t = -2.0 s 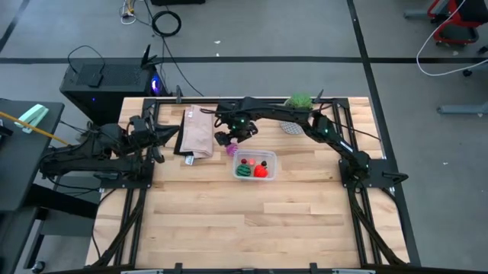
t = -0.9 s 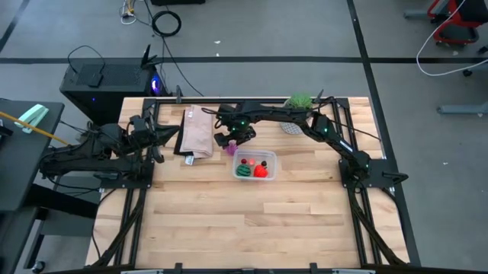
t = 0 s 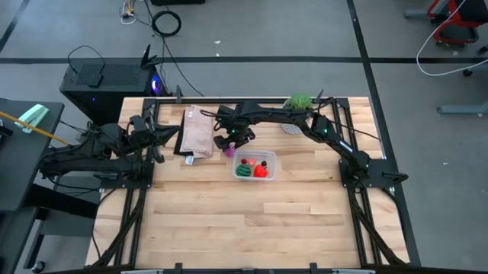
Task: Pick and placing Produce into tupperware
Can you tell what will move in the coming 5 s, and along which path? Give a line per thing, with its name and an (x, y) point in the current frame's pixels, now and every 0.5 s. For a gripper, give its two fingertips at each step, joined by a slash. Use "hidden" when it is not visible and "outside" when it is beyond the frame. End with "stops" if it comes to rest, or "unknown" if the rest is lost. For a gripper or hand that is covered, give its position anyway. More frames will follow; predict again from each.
purple toy onion: (230, 151) (230, 151) (229, 151) (234, 150) (243, 147) (252, 144) (253, 154) (254, 161) stops
robot's right gripper: (223, 152)/(234, 149) (224, 152)/(233, 149) (225, 152)/(232, 150) (224, 151)/(231, 149) (221, 142)/(228, 140) (249, 145)/(256, 140) (250, 157)/(257, 152) (251, 162)/(259, 157) (251, 164)/(261, 157) (254, 164)/(259, 160) (242, 171)/(242, 170)

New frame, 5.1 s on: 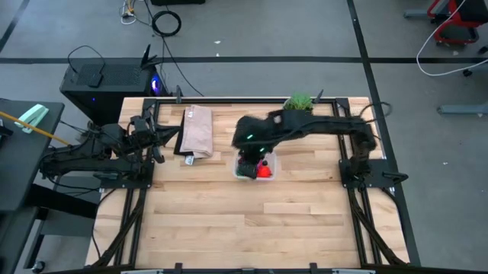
robot's left gripper: (181, 127)/(181, 128) (179, 125)/(179, 126) (179, 124)/(179, 125) (178, 121)/(178, 122) (177, 119)/(177, 120) stops
robot's right gripper: (240, 166)/(240, 165) (282, 112)/(282, 112) (334, 104)/(334, 104) (346, 121)/(346, 121) (365, 125)/(365, 125) (335, 132)/(335, 132) (329, 132)/(329, 132) (312, 144)/(312, 144) (303, 150)/(303, 150) stops

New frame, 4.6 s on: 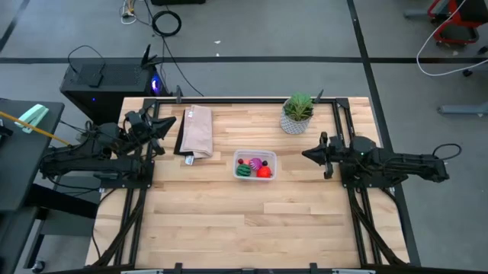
robot's left gripper: (176, 118)/(176, 118) (176, 118)/(177, 118) (160, 106)/(160, 106) (95, 102)/(95, 102) (99, 117)/(99, 117) (132, 124)/(132, 124) (192, 150)/(192, 151) (194, 156)/(194, 156) stops

